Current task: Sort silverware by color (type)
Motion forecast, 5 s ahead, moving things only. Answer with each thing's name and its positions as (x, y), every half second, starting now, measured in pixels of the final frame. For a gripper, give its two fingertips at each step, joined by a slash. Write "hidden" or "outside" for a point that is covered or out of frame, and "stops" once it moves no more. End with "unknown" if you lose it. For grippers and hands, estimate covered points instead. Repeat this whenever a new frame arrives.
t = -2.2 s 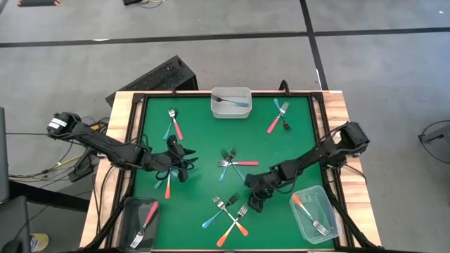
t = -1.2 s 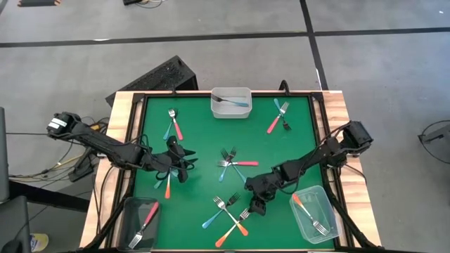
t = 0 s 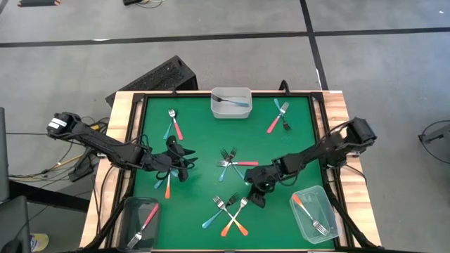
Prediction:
orange-handled fork: (234, 217) (228, 190) (222, 175) (223, 169) (223, 165) (223, 159) (222, 150) (226, 155) (228, 156) (242, 155) (277, 168)
robot's left gripper: (195, 152)/(197, 157) (208, 156)/(209, 162) (221, 166)/(221, 171) (222, 167)/(223, 172) (222, 161)/(222, 168) (221, 166)/(221, 166) (225, 146)/(225, 146) (230, 157)/(230, 157) (231, 157)/(231, 157) (229, 155)/(229, 160) (227, 155)/(228, 162)
robot's right gripper: (248, 199)/(248, 199) (244, 173)/(244, 173) (238, 159)/(238, 159) (239, 155)/(239, 155) (238, 153)/(238, 152) (235, 153)/(236, 152) (238, 147)/(244, 140) (230, 154)/(234, 144) (229, 149)/(229, 147) (239, 146)/(239, 146) (281, 168)/(281, 168)

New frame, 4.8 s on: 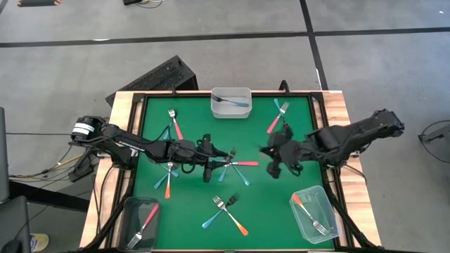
orange-handled fork: (263, 155) (299, 189) (310, 212) (309, 216) stops
robot's left gripper: (227, 156)/(228, 162) (227, 155)/(227, 162) (227, 152)/(228, 159) (226, 152)/(227, 159) (220, 158)/(221, 165) (212, 156)/(214, 162) (211, 154)/(213, 160) (206, 153)/(209, 160) stops
robot's right gripper: (263, 152)/(263, 152) (302, 191)/(302, 191) (307, 207)/(309, 203) (277, 175)/(281, 170) (245, 168)/(247, 162) (243, 167)/(243, 161) (248, 137)/(252, 133) (273, 125)/(278, 122) (282, 124)/(287, 122) (283, 121)/(287, 119) (291, 118)/(295, 116)

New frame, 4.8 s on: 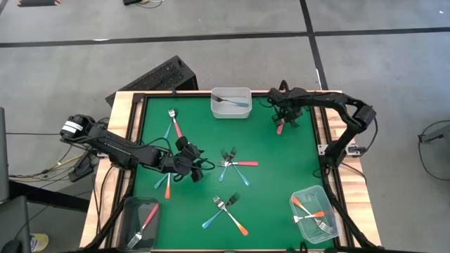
blue-handled fork: (286, 113) (286, 113) (286, 113) (279, 117) (264, 113) (240, 100) (230, 98) (230, 100) stops
pink-handled fork: (283, 117) (283, 117) (283, 117) (281, 120) (278, 122) (278, 122) (278, 122) (278, 122) (278, 122) (277, 124) (275, 126)
robot's right gripper: (291, 118)/(295, 116) (289, 117)/(293, 115) (288, 121)/(292, 118) (286, 126)/(286, 126) (270, 116)/(271, 116) (240, 101)/(241, 100) (237, 103)/(240, 97) (272, 119)/(278, 115) (274, 121)/(282, 119) (274, 126)/(280, 125) (267, 129)/(267, 129)

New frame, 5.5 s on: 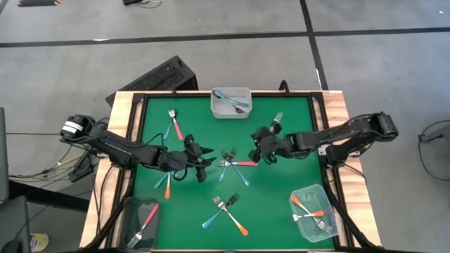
pink-handled fork: (272, 129) (273, 130) (269, 129) (258, 134) (245, 139) (240, 143) (234, 143) (211, 155) (179, 177) (142, 214) (139, 224)
robot's left gripper: (213, 150)/(216, 157) (213, 151)/(215, 158) (210, 151)/(213, 158) (210, 151)/(213, 157) (216, 144)/(219, 150) (218, 137)/(221, 143) (218, 131)/(221, 136) (214, 139)/(214, 139) (164, 171)/(164, 171) (145, 198)/(145, 198) (145, 200)/(144, 204)
robot's right gripper: (251, 135)/(252, 134) (269, 126)/(274, 124) (267, 134)/(275, 131) (265, 136)/(266, 135) (244, 142)/(245, 141) (239, 145)/(240, 143) (232, 144)/(233, 141) (229, 144)/(231, 141) (230, 147)/(234, 140) stops

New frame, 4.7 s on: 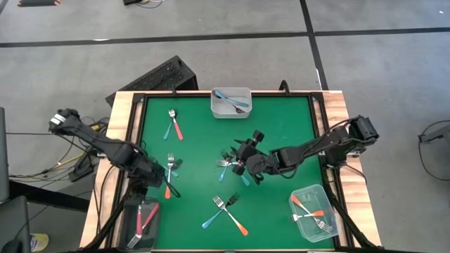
robot's left gripper: (143, 199)/(143, 200) (156, 200)/(155, 205) (181, 173)/(181, 180) (193, 155)/(195, 162) (195, 147)/(198, 153) (195, 143)/(198, 148) (195, 143)/(198, 148) (199, 146)/(203, 151) (203, 142)/(207, 147) stops
robot's right gripper: (231, 147)/(235, 140) (231, 147)/(235, 140) (227, 154)/(231, 147) (233, 147)/(237, 140) (241, 158)/(243, 152) (236, 163)/(238, 158) (236, 163)/(239, 158) (249, 166)/(251, 163) (282, 202)/(282, 197) (293, 226)/(292, 215) (290, 226)/(290, 216)

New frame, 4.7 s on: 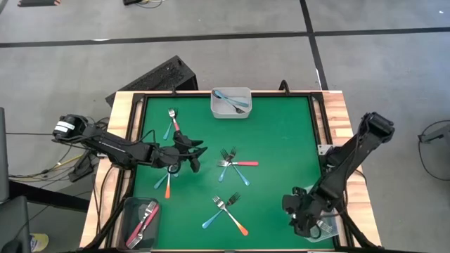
orange-handled fork: (307, 216) hidden hidden (314, 207) (315, 206) (311, 207) (311, 212) (312, 214) (313, 215) (317, 218) (317, 218)
clear plastic container: (314, 214) (314, 213) (314, 212) (311, 207) (305, 207) (304, 207) (309, 207) (310, 207) (311, 208) (316, 212) (316, 212)
orange-handled fork: (311, 214) (311, 213) (311, 213) (307, 209) (302, 208) (301, 207) (305, 208) (307, 209) (308, 209) (312, 212) (313, 213)
robot's right gripper: (290, 226)/(289, 214) (291, 224)/(291, 219) (294, 221)/(294, 221) (301, 199)/(301, 199) (296, 190)/(296, 190) (293, 184)/(293, 184) (299, 198)/(302, 195) (285, 193)/(288, 190) (279, 204)/(279, 200) (294, 208)/(295, 205) (267, 182)/(269, 178)

